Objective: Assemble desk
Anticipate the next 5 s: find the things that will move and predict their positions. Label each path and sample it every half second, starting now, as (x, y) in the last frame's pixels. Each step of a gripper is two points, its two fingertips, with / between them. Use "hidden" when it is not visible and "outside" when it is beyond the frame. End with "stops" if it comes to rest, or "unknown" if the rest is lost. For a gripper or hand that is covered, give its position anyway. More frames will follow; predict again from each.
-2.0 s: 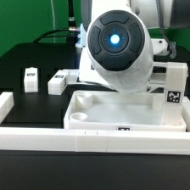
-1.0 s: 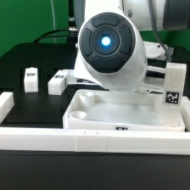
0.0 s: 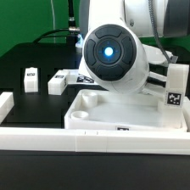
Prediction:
white desk top: (126, 113) (126, 113) (132, 116) stops
white desk leg with tags: (175, 96) (176, 96) (185, 96) stops
gripper: (120, 79)/(147, 87) (120, 79)/(147, 87) (125, 80)/(144, 86) (134, 83)/(134, 83) (134, 83)/(134, 83) (124, 79)/(145, 86) (122, 74)/(150, 83) (122, 78)/(149, 86) (121, 81)/(148, 89) stops

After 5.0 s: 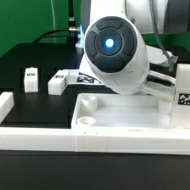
gripper: (120, 80)/(147, 89) (128, 83)/(139, 86) (133, 85)/(134, 85) (131, 84)/(136, 85) (119, 80)/(144, 88) (121, 77)/(147, 86) (122, 77)/(148, 86) (124, 78)/(145, 85) (134, 81)/(135, 82) (135, 82)/(135, 82) (127, 79)/(143, 84)

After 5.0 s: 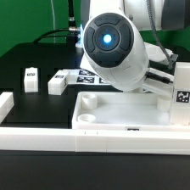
gripper: (127, 79)/(143, 84) (121, 62)/(148, 69) (120, 65)/(147, 71) (125, 64)/(151, 70) (125, 68)/(150, 74) (127, 73)/(151, 80) (121, 78)/(144, 84) (121, 82)/(143, 88) (122, 83)/(144, 90) (121, 83)/(142, 90) (123, 85)/(145, 92)

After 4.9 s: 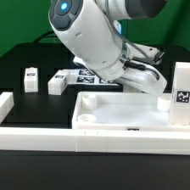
white desk leg with threaded tip: (143, 85) (143, 85) (142, 84) (140, 75) (139, 65) (141, 64) (144, 57) (143, 53) (142, 49) (110, 48) (99, 53)
gripper: (123, 85)/(146, 92) (127, 86)/(145, 91) (130, 87)/(140, 90) (130, 80)/(140, 82) (127, 62)/(140, 64) (130, 58)/(143, 59) (135, 55)/(149, 55) (132, 41)/(148, 40) (130, 42)/(146, 41) (94, 38)/(111, 37) (87, 42)/(105, 41)

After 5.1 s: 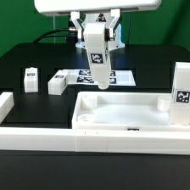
white desk leg with threaded tip: (98, 55) (100, 56) (92, 57) (89, 63) (92, 66) (87, 73) (87, 76) (86, 80) (85, 82) (84, 82) (86, 85)
gripper: (88, 41)/(105, 40) (91, 40)/(108, 40) (81, 40)/(100, 40) (79, 44)/(97, 45) (73, 48)/(92, 48) (83, 54)/(101, 54) (81, 58)/(99, 59) (77, 62)/(95, 63) (76, 63)/(94, 64) (74, 63)/(92, 64) (77, 67)/(96, 68)

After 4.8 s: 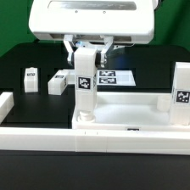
white desk leg with threaded tip: (86, 83) (86, 87) (86, 90) (90, 89) (90, 89) (90, 89) (90, 89) (90, 89) (90, 89) (87, 89) (83, 88)
gripper: (77, 64)/(95, 65) (77, 70)/(95, 72) (78, 72)/(96, 73) (69, 74)/(107, 77) (67, 67)/(107, 69) (65, 54)/(106, 55) (72, 63)/(112, 62) (70, 69)/(109, 66) (77, 71)/(117, 71) (75, 71)/(102, 71) (74, 71)/(92, 71)

